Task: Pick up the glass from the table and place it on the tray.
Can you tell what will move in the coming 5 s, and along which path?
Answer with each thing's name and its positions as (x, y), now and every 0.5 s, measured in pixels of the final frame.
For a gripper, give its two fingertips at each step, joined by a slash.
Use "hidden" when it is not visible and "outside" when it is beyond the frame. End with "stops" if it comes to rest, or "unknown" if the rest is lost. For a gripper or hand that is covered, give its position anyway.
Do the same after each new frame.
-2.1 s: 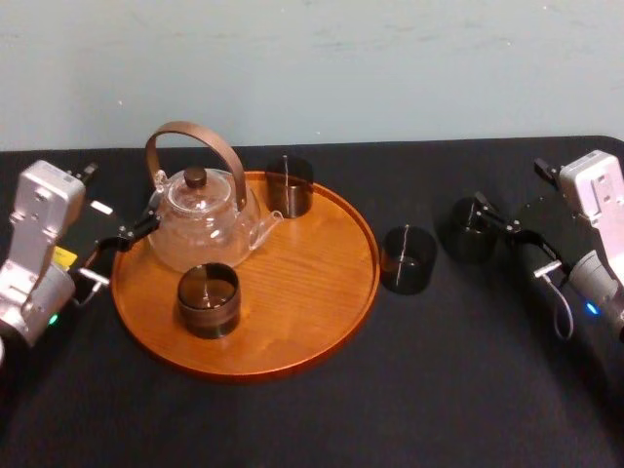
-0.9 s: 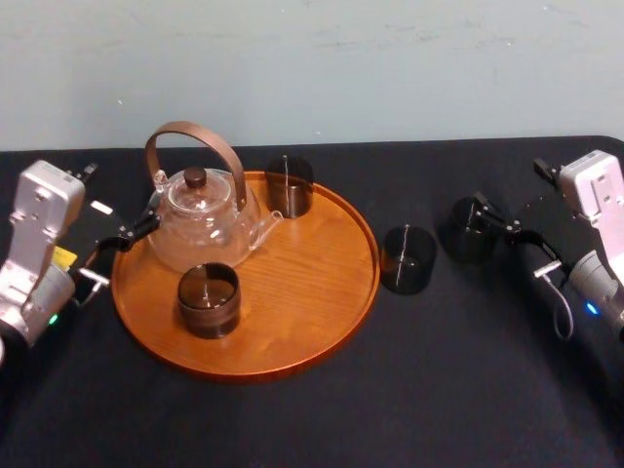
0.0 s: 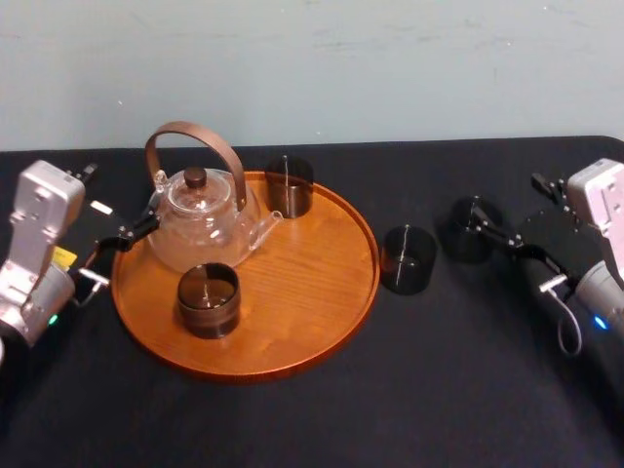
robot's right gripper: (479, 205)/(534, 176) (452, 238)/(504, 205) (419, 260)/(468, 226) (404, 269)/(450, 238) (396, 273)/(441, 242) (397, 267)/(441, 237) (389, 267)/(433, 237) (384, 269)/(426, 240) (383, 267)/(425, 237) (383, 262)/(426, 233) (382, 258)/(425, 229)

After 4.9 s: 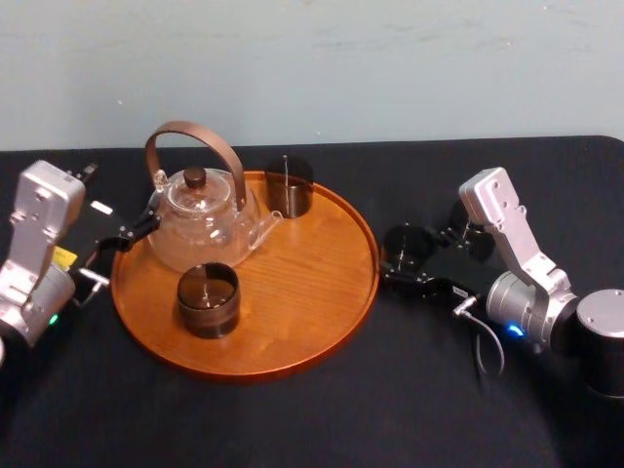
smoky glass cup: (409, 258) (409, 258) (408, 257) (408, 249) (396, 249) (365, 260) (335, 271) (314, 284) (298, 294) (291, 301) (288, 302)
robot's right gripper: (382, 259)/(425, 230) (382, 258)/(424, 230) (383, 257)/(422, 231) (385, 247)/(425, 219) (373, 250)/(413, 220) (338, 264)/(377, 231) (309, 274)/(348, 240) (285, 288)/(322, 252) (272, 299)/(309, 261) (263, 307)/(299, 269) (262, 313)/(298, 275)

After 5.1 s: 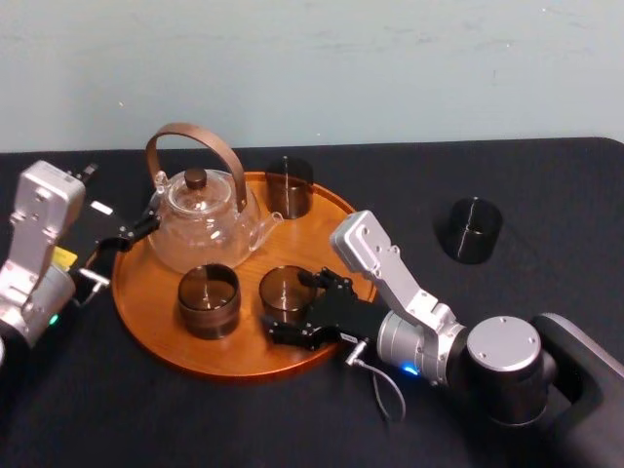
robot's right gripper: (263, 313)/(298, 276) (263, 311)/(302, 269) (271, 296)/(312, 252) (283, 292)/(324, 248) (339, 279)/(382, 239) (397, 287)/(441, 250) (445, 280)/(491, 252) (485, 241)/(533, 221) (485, 230)/(532, 214) (466, 230)/(512, 211) (460, 231)/(505, 211)

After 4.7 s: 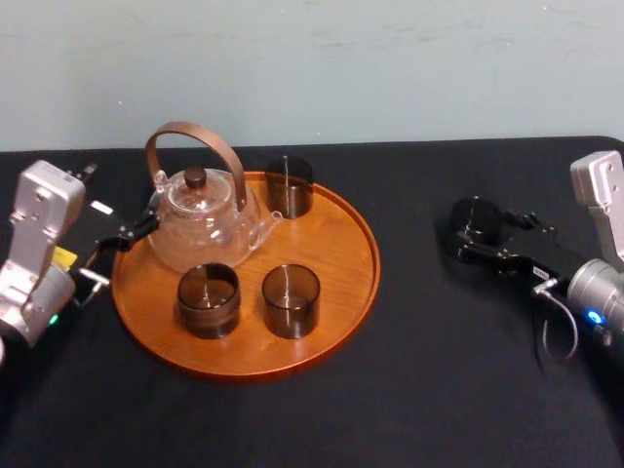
smoky glass cup: (474, 230) (474, 230) (474, 230) (474, 230) (474, 230) (473, 230) (473, 226) (463, 214) (414, 213) (379, 211) (360, 211)
robot's right gripper: (462, 231)/(507, 212) (461, 231)/(506, 211) (461, 228)/(506, 208) (454, 225)/(498, 207) (448, 224)/(492, 205) (450, 223)/(490, 206) (451, 221)/(491, 204) (439, 210)/(478, 188) (384, 213)/(420, 185) (354, 212)/(387, 180) (338, 210)/(370, 179)

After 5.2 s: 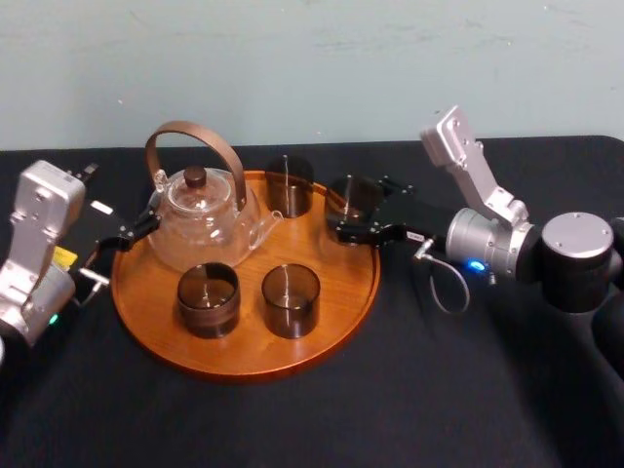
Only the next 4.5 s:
smoky glass cup: (352, 211) (336, 220) (333, 229) (331, 232) (330, 237) stops
robot's right gripper: (328, 212)/(359, 181) (311, 221)/(342, 190) (310, 229)/(341, 199) (308, 233)/(339, 202) (308, 234)/(341, 200) (313, 228)/(347, 194) (334, 203)/(371, 168) (396, 193)/(437, 160) (448, 190)/(492, 163) (453, 190)/(498, 164)

